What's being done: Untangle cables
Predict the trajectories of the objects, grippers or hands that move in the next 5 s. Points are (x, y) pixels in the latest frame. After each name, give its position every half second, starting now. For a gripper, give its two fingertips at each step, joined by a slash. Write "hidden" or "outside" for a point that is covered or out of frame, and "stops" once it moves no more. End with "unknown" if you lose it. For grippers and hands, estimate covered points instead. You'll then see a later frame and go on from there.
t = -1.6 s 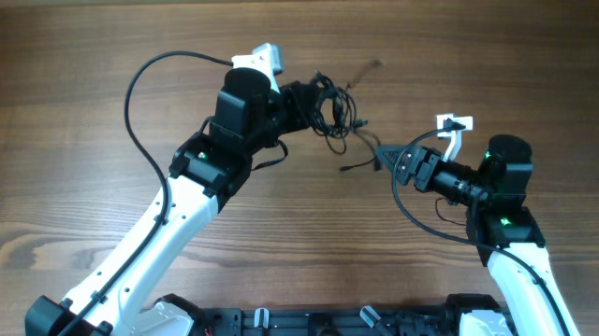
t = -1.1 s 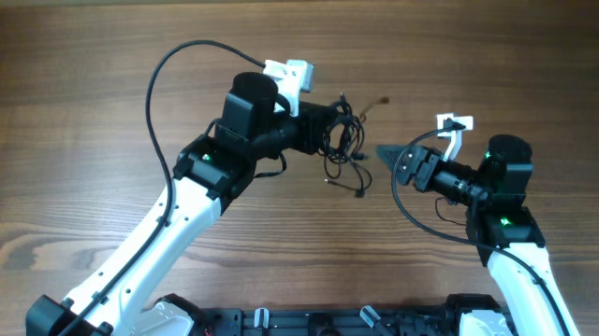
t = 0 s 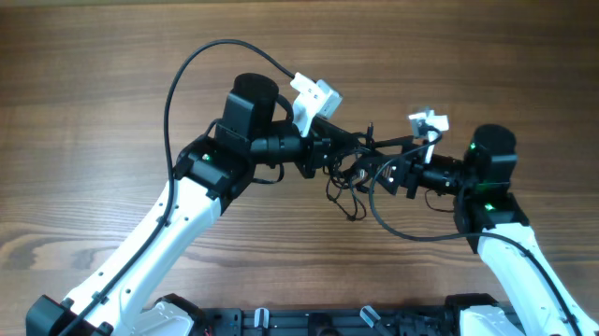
tangled black cable bundle: (352, 168) (364, 155) (373, 143) (367, 139) (360, 136) (356, 133) (354, 133) (360, 136) (364, 148) (359, 145) (356, 153)
robot's left gripper: (354, 141)/(355, 141) (345, 126)/(371, 154) (335, 123)/(366, 147) (361, 142)/(370, 149) (346, 128)/(346, 128) (349, 129)/(350, 129) (350, 131)/(351, 132) (357, 137)/(358, 137) (367, 149)/(367, 149) (360, 146)/(360, 146) (358, 156)/(358, 157)
robot's right gripper: (359, 161)/(366, 148) (359, 153)/(359, 153) (372, 144)/(372, 144) (372, 145)/(372, 145) (369, 141)/(386, 134) (377, 148)/(377, 147) (384, 137)/(384, 137) (369, 136)/(369, 136) (360, 137)/(360, 137) (372, 134)/(381, 132) (385, 141)/(384, 133)

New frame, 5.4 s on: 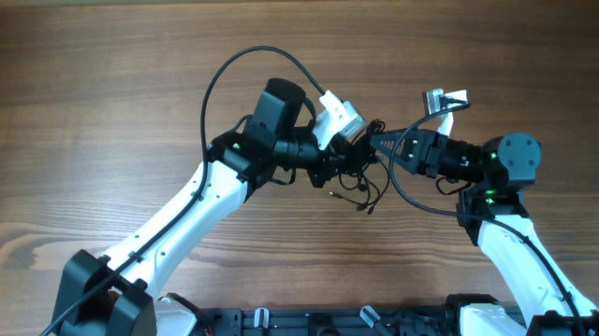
tangled black cable bundle: (363, 160) (365, 167) (364, 175) (367, 170) (366, 173) (371, 180) (369, 188) (354, 156) (327, 122) (322, 117) (328, 119)
robot's left gripper: (365, 161)/(365, 161) (368, 170)/(368, 170) (366, 178)/(366, 179) (368, 174)/(368, 174) (368, 174)/(368, 175) (379, 186)/(380, 186) (372, 191)/(373, 192) (362, 138)/(363, 138) (325, 105)/(325, 105) (320, 102)/(320, 102) (332, 110)/(332, 110)
robot's right gripper: (372, 140)/(370, 138) (377, 123)/(377, 123) (417, 108)/(416, 106) (389, 136)/(387, 139) (370, 133)/(369, 137) (385, 100)/(384, 104) (412, 88)/(415, 91) (397, 141)/(400, 146) (376, 149)/(391, 174) (372, 158)/(384, 182) (357, 142)/(360, 147)

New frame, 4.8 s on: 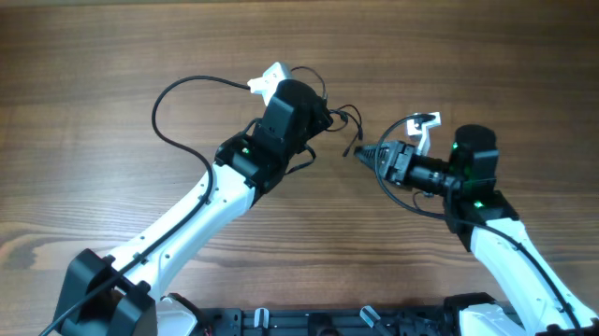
tangled black cable bundle: (320, 114) (337, 124) (346, 117) (333, 111) (344, 122) (348, 129) (342, 121) (361, 155) (373, 168) (380, 173) (383, 152)
robot's left gripper: (320, 102)/(320, 102) (332, 110)/(332, 110) (350, 110)/(350, 110) (331, 93)/(332, 93) (347, 109)/(348, 109) (352, 100)/(353, 100) (350, 100)/(350, 100) (363, 151)/(363, 151) (382, 176)/(382, 176) (384, 176)/(384, 176) (370, 135)/(380, 142)
robot's right gripper: (357, 151)/(363, 156) (357, 139)/(361, 147) (362, 147)/(369, 157) (353, 145)/(368, 159) (355, 129)/(361, 138) (366, 178)/(373, 182) (384, 166)/(410, 189) (384, 162)/(392, 142) (376, 167)/(380, 150) (376, 165)/(377, 154) (385, 145)/(385, 144)

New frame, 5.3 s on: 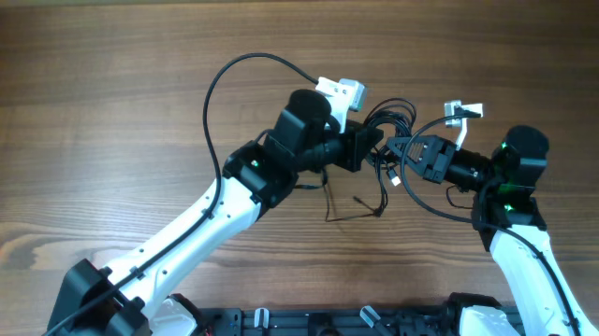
tangled black cable bundle: (385, 141) (382, 147) (384, 164) (382, 155) (382, 162) (384, 172) (389, 184) (376, 154) (382, 148) (384, 146) (376, 155)
robot's left gripper: (379, 134)/(380, 134) (377, 134)/(377, 134) (386, 157)/(386, 157) (383, 149)/(383, 149) (375, 155)/(375, 155) (386, 171)/(386, 171) (386, 182)/(386, 182) (377, 152)/(377, 152) (366, 137)/(386, 167) (329, 131)/(350, 128) (350, 139)/(361, 143)
robot's right gripper: (388, 142)/(388, 141) (413, 133)/(422, 127) (405, 128)/(411, 126) (406, 137)/(414, 131) (390, 141)/(398, 129) (389, 129)/(401, 125) (443, 118)/(468, 134) (390, 161)/(393, 135) (390, 133)/(390, 133) (394, 133)/(394, 134) (385, 146)/(385, 146)

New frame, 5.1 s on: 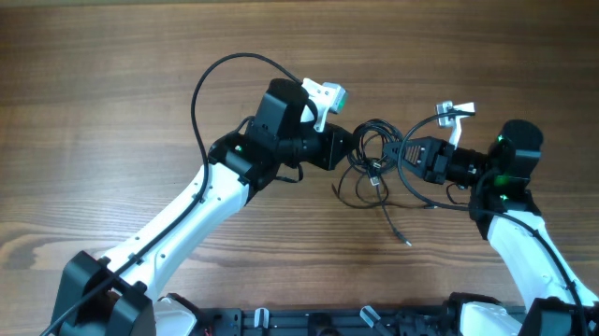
tangled black cable bundle: (374, 157) (370, 155) (338, 120) (330, 112) (330, 112) (329, 109) (328, 108) (344, 119) (362, 123) (358, 116) (351, 108)
robot's left gripper: (355, 141)/(357, 142) (364, 150)/(364, 150) (319, 112)/(319, 112) (319, 112)/(319, 112) (318, 112)/(319, 112) (317, 110)/(317, 109) (317, 106)/(318, 106) (323, 108)/(323, 108) (356, 114)/(356, 114) (352, 111)/(352, 111) (338, 101)/(338, 101)
robot's right gripper: (385, 147)/(385, 147) (384, 151)/(385, 147) (337, 167)/(354, 152) (328, 175)/(354, 162) (328, 177)/(355, 164) (326, 168)/(353, 152) (334, 152)/(335, 151) (376, 127)/(376, 127) (375, 137)/(375, 137) (417, 115)/(426, 121) (393, 130)/(398, 149)

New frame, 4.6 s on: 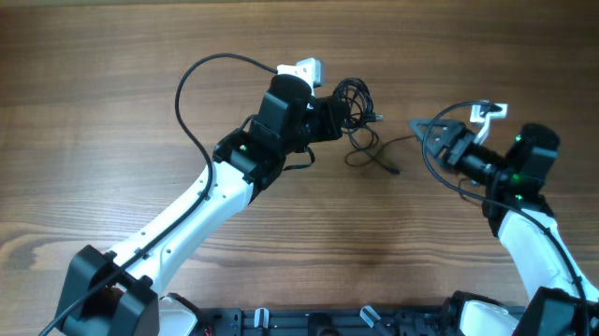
tangled black cable bundle: (357, 114) (350, 107) (350, 105) (355, 108) (357, 108) (351, 101) (346, 91) (340, 81) (344, 82) (351, 87) (356, 89)
robot's left gripper: (347, 107)/(347, 107) (337, 101)/(337, 101) (337, 102)/(337, 102) (348, 110)/(348, 109) (350, 108)/(350, 108) (346, 95)/(346, 95) (289, 47)/(289, 47) (328, 69)/(328, 69) (357, 90)/(357, 90) (356, 91)/(356, 91) (355, 97)/(355, 96)
robot's right gripper: (411, 123)/(419, 136) (393, 130)/(393, 154) (364, 120)/(355, 161) (342, 123)/(335, 161) (336, 131)/(335, 164) (320, 161)/(330, 178) (350, 197)/(368, 219) (375, 134)/(384, 145) (351, 107)/(351, 130) (349, 127)/(352, 150) (384, 109)/(383, 138)

